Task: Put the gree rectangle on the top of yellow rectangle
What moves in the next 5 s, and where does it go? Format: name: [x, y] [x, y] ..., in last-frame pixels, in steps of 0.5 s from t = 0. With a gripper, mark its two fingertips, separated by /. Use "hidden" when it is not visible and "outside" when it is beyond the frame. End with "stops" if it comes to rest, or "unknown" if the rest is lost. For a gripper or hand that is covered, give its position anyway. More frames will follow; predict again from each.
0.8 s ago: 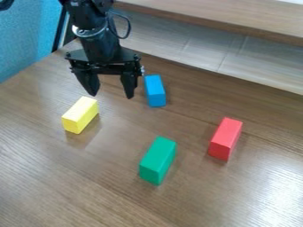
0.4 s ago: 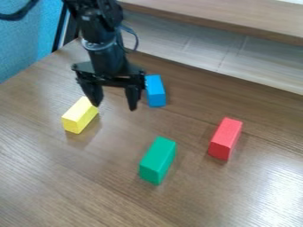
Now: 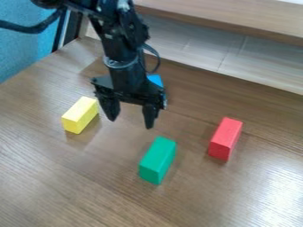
green rectangular block: [158, 160] [157, 160] [157, 161] [157, 161] [135, 135] [94, 111] [80, 96] [77, 101] [75, 103] stops
black robot gripper: [113, 121]/[149, 128] [122, 136]/[154, 144] [130, 151]/[160, 160] [139, 166]/[165, 175] [121, 143]/[147, 148] [82, 120]/[107, 121] [68, 106]/[93, 106] [64, 110]/[90, 110] [62, 112]/[88, 112] [57, 113]/[91, 112] [55, 96]/[92, 94]

